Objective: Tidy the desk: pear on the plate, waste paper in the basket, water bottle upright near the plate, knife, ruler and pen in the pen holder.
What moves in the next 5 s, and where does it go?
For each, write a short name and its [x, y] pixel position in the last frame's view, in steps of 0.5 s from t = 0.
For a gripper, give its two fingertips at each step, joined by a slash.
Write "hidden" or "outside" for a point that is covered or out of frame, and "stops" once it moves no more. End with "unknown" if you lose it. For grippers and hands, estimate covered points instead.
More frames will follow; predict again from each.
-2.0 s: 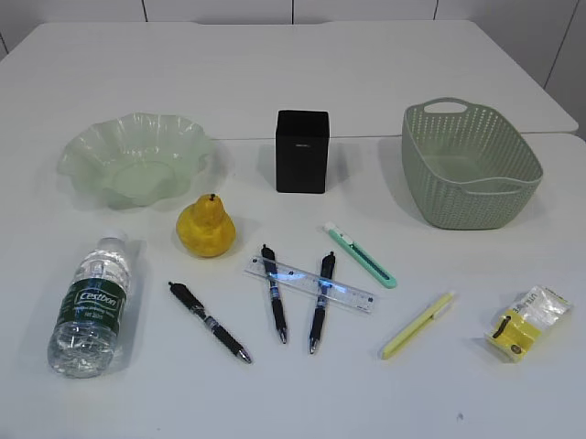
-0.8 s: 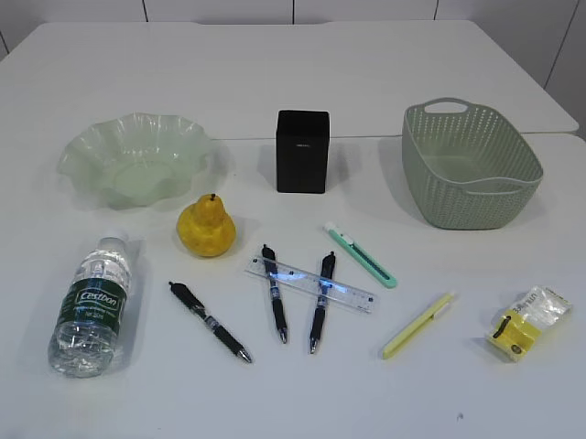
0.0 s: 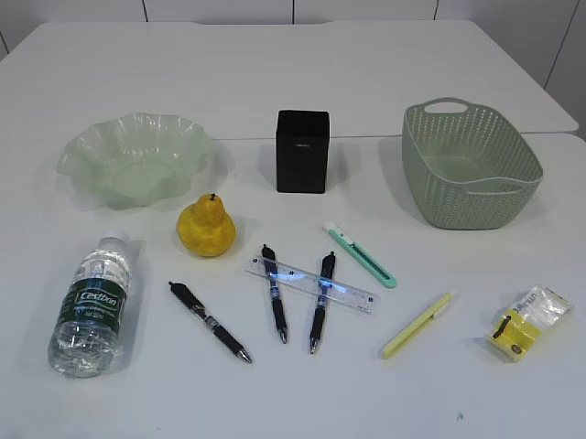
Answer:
robot's left gripper: outside outside outside outside outside outside [68, 73]/[110, 87] [167, 125]/[209, 142] [189, 177]/[227, 193] [197, 203]/[233, 218] [200, 206]/[231, 219]

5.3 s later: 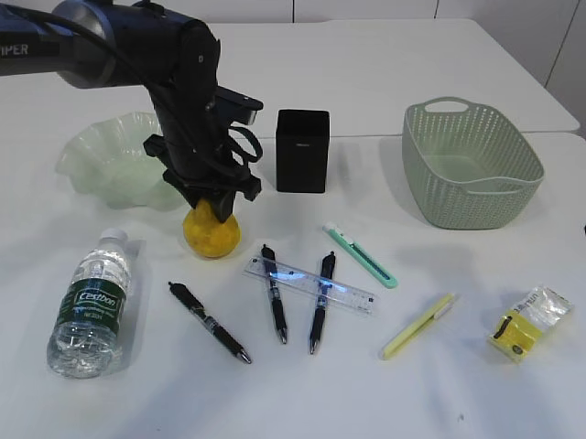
yellow pear: [211, 229] [211, 209] [188, 125] [123, 97] [117, 116] [130, 140] [138, 154] stops
robot's left gripper: [205, 207]/[224, 216] [204, 194]/[222, 202] [181, 95]/[201, 103] [94, 66]/[115, 71] [111, 123]/[129, 125] [116, 143]/[136, 146] [100, 132]/[134, 136] [49, 67]/[91, 71] outside/[26, 56] outside outside
robot's right gripper: outside outside outside outside outside outside outside outside outside outside [556, 258]/outside

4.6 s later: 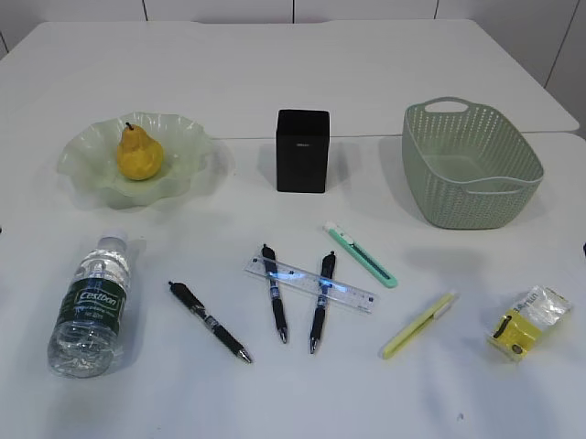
yellow and white waste paper: [529, 323] [529, 323] [529, 323] [529, 323] [529, 323] [531, 324] [532, 325] [535, 330] [528, 254] [506, 150] [499, 120]
robot's right gripper: outside [551, 267]/outside [525, 298]/[580, 329] [504, 283]/[552, 313] [512, 296]/[563, 324] [512, 303]/[562, 332] [517, 315]/[553, 336] [533, 326]/[540, 330] [535, 256]/[535, 256] [514, 105]/[514, 105] [504, 102]/[510, 105]

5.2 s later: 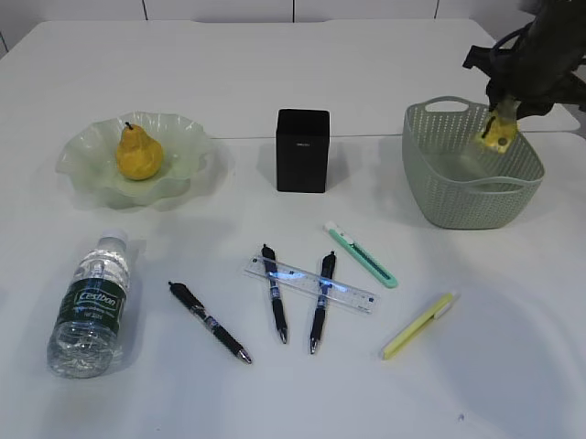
yellow and white waste paper: [500, 123] [485, 144] [469, 165] [461, 177] stops
robot's left gripper: outside outside outside outside outside/[12, 230] [32, 264]/[90, 261] [74, 264]/[130, 258] [65, 273]/[121, 270] [73, 284]/[127, 281] [84, 287]/[128, 284] [89, 281]/[124, 279]
robot's right gripper: [496, 106]/[516, 113] [479, 116]/[510, 124] [485, 123]/[518, 127] [486, 103]/[526, 103] [545, 223]/outside [558, 215]/outside [554, 206]/outside [551, 200]/outside [553, 198]/outside stops

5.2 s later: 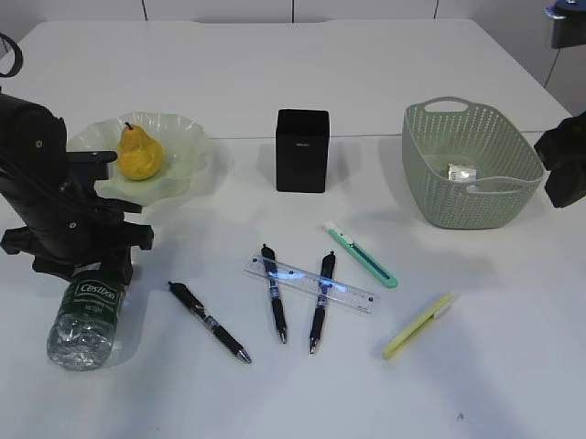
water bottle with green label: [92, 298] [81, 264] [29, 251] [35, 227] [71, 178] [86, 177] [121, 152] [141, 174] [153, 194] [160, 195] [163, 194]
robot's left gripper: [90, 278]/[125, 276] [91, 228]/[124, 229] [26, 220]/[61, 221] [22, 208]/[56, 211] [71, 158]/[100, 163] [78, 160]/[107, 163] [112, 125]/[139, 132] [143, 156]/[166, 162] [154, 181]/[176, 189] [162, 185]/[183, 193] [163, 185]/[186, 195]
robot's right gripper: [555, 197]/outside [555, 197]/outside [557, 199]/outside [558, 200]/outside [567, 211]/outside [563, 206]/outside [553, 192]/outside [561, 187]/outside [561, 180]/outside stops

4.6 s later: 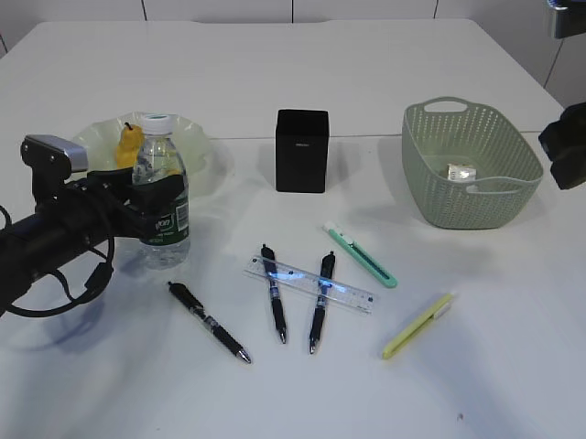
water bottle with green label: [162, 194] [163, 194] [163, 194] [151, 202] stops
robot's left gripper: [163, 185]/[184, 194] [163, 185]/[186, 195] [160, 183]/[187, 195] [157, 196]/[188, 210] [148, 158]/[183, 173] [135, 114]/[173, 132] [81, 88]/[124, 94] outside/[37, 94] outside/[8, 137] outside outside
robot's right gripper: [561, 179]/outside [562, 178]/outside [562, 178]/outside [563, 180]/outside [564, 181]/outside [565, 170]/outside stops

